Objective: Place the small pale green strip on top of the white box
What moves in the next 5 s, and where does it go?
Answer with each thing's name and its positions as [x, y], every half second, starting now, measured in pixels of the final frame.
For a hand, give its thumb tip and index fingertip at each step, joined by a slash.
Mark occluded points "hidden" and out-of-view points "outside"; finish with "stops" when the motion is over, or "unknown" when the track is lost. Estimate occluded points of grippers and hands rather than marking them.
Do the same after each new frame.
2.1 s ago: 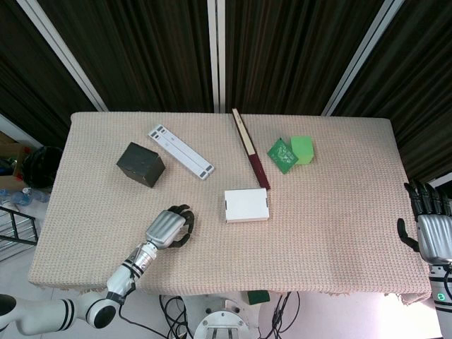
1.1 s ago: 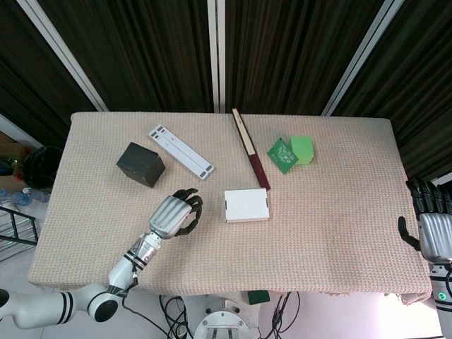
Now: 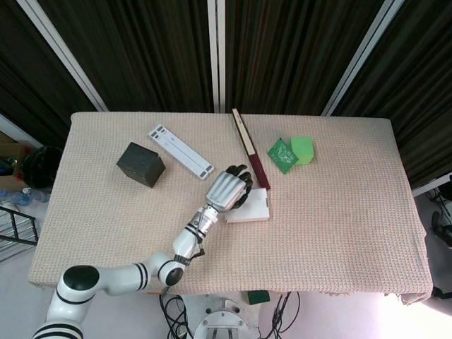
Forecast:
left robot hand: [247, 194]/[249, 190] [250, 197]/[252, 192] [250, 197]/[252, 192] [249, 200]/[250, 194] [249, 202]/[247, 196] [203, 203]/[196, 184] [122, 205]/[118, 189] [88, 213]/[86, 197] stops
right robot hand: [436, 212]/[451, 180] [435, 211]/[450, 178] [434, 212]/[449, 177] [432, 212]/[447, 177] [430, 211]/[444, 177] [394, 214]/[395, 182] [333, 219]/[314, 194] [292, 222]/[270, 200] [278, 221]/[255, 201] [278, 222]/[257, 204] [280, 220]/[262, 203]

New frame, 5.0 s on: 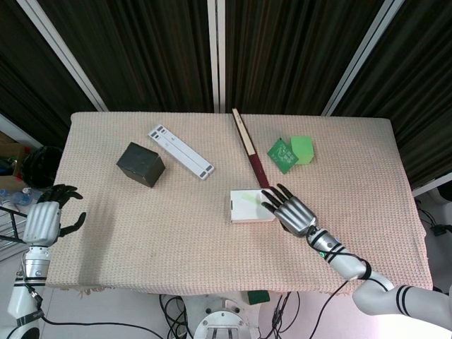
left robot hand: [85, 213]/[83, 198] [85, 213]/[83, 198] [84, 212]/[82, 198] [85, 213]/[83, 198] [85, 213]/[84, 198] [87, 211]/[85, 197] [85, 210]/[83, 196] [85, 210]/[83, 196] [83, 209]/[81, 195] [79, 212]/[76, 196] [69, 226]/[61, 200]
right robot hand: [280, 220]/[262, 203] [282, 220]/[263, 203] [282, 219]/[264, 202] [282, 220]/[263, 203] [281, 222]/[263, 206] [282, 220]/[264, 203] [282, 221]/[265, 204] [283, 219]/[265, 202] [283, 218]/[266, 201] [291, 217]/[274, 198] [336, 217]/[328, 184]

